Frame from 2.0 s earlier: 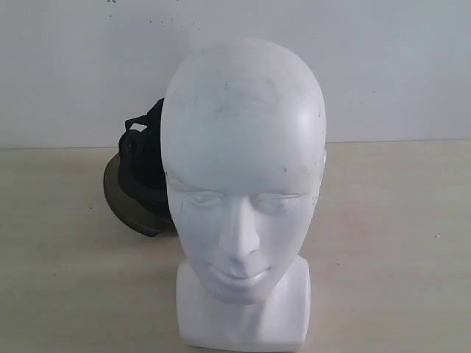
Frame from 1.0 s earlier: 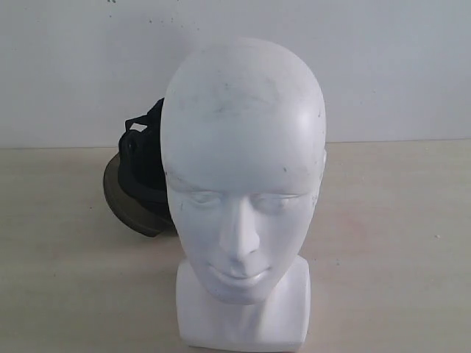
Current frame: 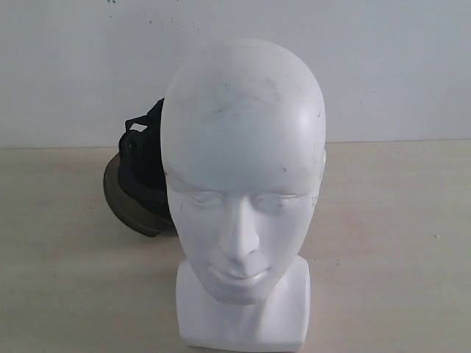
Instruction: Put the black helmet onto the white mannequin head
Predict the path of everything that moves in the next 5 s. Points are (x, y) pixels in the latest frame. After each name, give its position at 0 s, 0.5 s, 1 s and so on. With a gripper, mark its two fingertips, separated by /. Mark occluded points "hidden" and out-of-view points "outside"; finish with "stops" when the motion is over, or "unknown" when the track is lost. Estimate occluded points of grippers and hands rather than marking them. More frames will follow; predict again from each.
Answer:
black helmet with tinted visor: (180, 166) (180, 166) (180, 166) (180, 166) (163, 175) (121, 197) (79, 219) (57, 292) (66, 283) stops
black robot gripper: outside outside outside outside (163, 118)/(158, 134) outside outside outside outside outside (35, 166)/(0, 254)

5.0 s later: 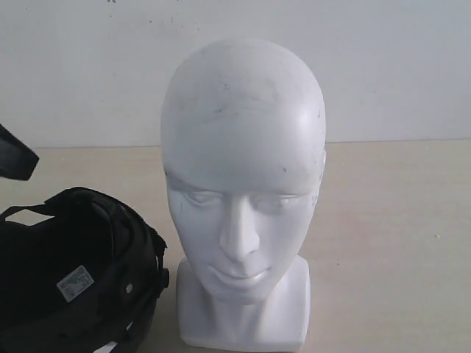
black helmet with tinted visor: (63, 283) (65, 283) (67, 283) (72, 283) (74, 283) (72, 283) (39, 260) (10, 168) hidden hidden hidden
black robot gripper: (35, 166)/(0, 254) outside outside outside outside (38, 240)/(18, 254) outside outside outside outside outside

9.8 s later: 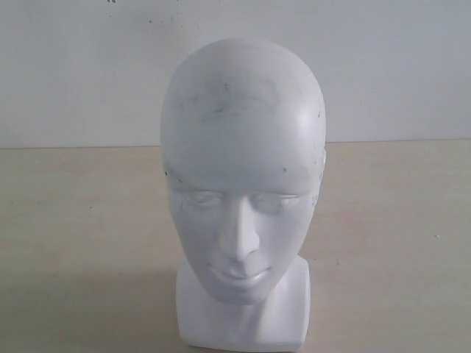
black helmet with tinted visor: hidden hidden hidden hidden (282, 3) (292, 2) hidden (295, 1) (295, 3) (318, 7) (330, 7)

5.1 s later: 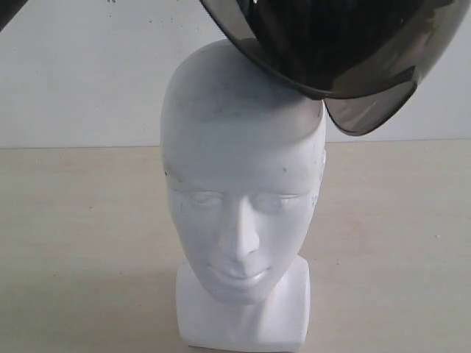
black helmet with tinted visor: (331, 7) (333, 18) (335, 31) (330, 50) (325, 61) (321, 68) (308, 66) stops

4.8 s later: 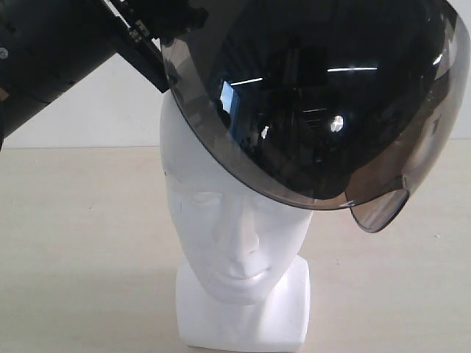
black helmet with tinted visor: (308, 66) (305, 64) (303, 63) (299, 65) (288, 63) (285, 68) (278, 75) (260, 82) (259, 117) (260, 123) (261, 128)
black robot gripper: outside outside outside outside outside outside outside (144, 0)/(147, 18) (146, 58)/(149, 78) (138, 100)/(142, 119) (130, 142)/(136, 158)

